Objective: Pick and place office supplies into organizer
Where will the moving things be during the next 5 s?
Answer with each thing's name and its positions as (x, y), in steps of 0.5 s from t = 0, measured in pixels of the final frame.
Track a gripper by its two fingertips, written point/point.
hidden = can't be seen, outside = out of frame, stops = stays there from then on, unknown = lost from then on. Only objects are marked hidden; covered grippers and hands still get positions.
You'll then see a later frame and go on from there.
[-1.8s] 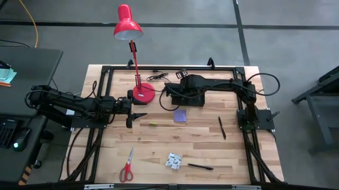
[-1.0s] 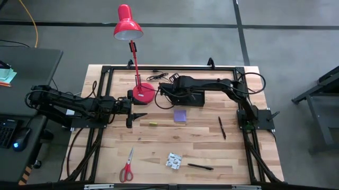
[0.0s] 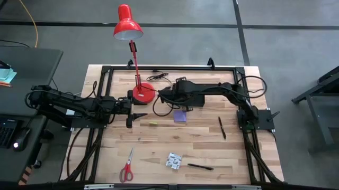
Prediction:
black pen: (222, 128) (222, 128) (222, 128) (222, 128) (222, 128) (222, 128) (222, 128) (221, 128) (211, 128) (198, 127) (191, 126)
robot's right gripper: (186, 96)/(186, 93) (192, 107)/(193, 105) (211, 129)/(213, 127) (209, 139)/(212, 137) (226, 137)/(229, 136) (224, 135)/(227, 134) (222, 135)/(225, 134) (223, 135)/(223, 135) (216, 134)/(217, 133) (205, 128)/(205, 128) (195, 134)/(197, 132)

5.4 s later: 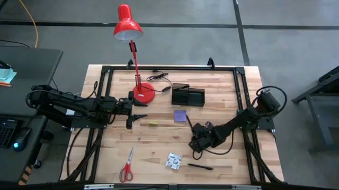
purple sticky note pad: (180, 116) (174, 116) (171, 117) stops
robot's right gripper: (192, 137)/(196, 132) (194, 134)/(194, 133) (190, 135)/(190, 135) (193, 129)/(193, 129) (193, 126)/(193, 126) (192, 129)/(195, 124) (194, 127)/(197, 122) (203, 121)/(205, 117) (198, 127)/(200, 123) (195, 128)/(198, 124) (195, 127)/(198, 124)

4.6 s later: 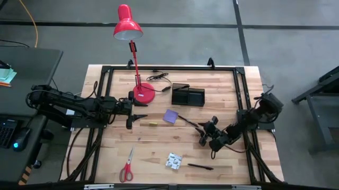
black pen: (188, 121) (188, 121) (188, 122) (188, 118) (186, 119) (185, 119) (183, 118) (185, 107) (189, 92) (190, 87) (188, 87)
robot's right gripper: (195, 128)/(197, 124) (195, 127)/(198, 123) (197, 124)/(198, 123) (195, 124)/(196, 123) (194, 125)/(194, 125) (193, 124)/(193, 124) (192, 124)/(192, 124) (194, 113)/(194, 113) (199, 99)/(199, 99) (200, 90)/(200, 90) (195, 87)/(195, 87)

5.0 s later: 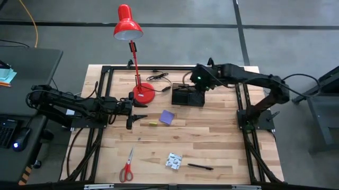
black pen: (188, 87) (188, 88) (184, 89) (183, 92) (182, 93) hidden hidden hidden hidden hidden hidden
robot's right gripper: (195, 87)/(195, 87) (193, 85)/(193, 85) (187, 85)/(187, 85) (183, 86)/(184, 85) (185, 90)/(186, 85) (183, 114)/(184, 109) (194, 144)/(195, 139) (206, 158)/(207, 153) (205, 175)/(206, 169) (206, 170)/(207, 165) (206, 169)/(207, 164)

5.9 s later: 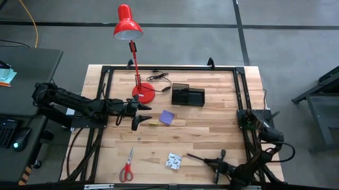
black pen: (199, 158) (199, 139) (198, 114) (194, 93) (188, 85) (184, 87) (182, 88) (181, 90) hidden hidden (181, 88)
robot's right gripper: (204, 161)/(204, 160) (203, 144)/(203, 143) (205, 118)/(205, 117) (197, 95)/(198, 94) (194, 86)/(194, 85) (190, 86)/(190, 85) (185, 86)/(185, 85) (180, 88)/(181, 84) (167, 112)/(167, 108) (165, 134)/(164, 130) (170, 135)/(169, 131)

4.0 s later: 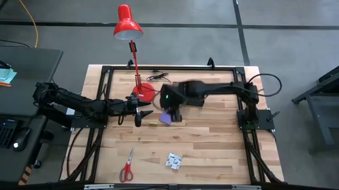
yellow eraser: (153, 124) (153, 124) (153, 124) (153, 124) (153, 124) (153, 124) (153, 124) (153, 124) (153, 124) (153, 122) (158, 117)
robot's right gripper: (167, 112)/(167, 108) (165, 134)/(164, 130) (170, 135)/(169, 131) (166, 123)/(166, 119) (158, 124)/(159, 121) (155, 125)/(156, 120) (156, 126)/(156, 121) (154, 126)/(155, 121) (155, 125)/(156, 122) (155, 123)/(155, 122) (157, 120)/(157, 120)

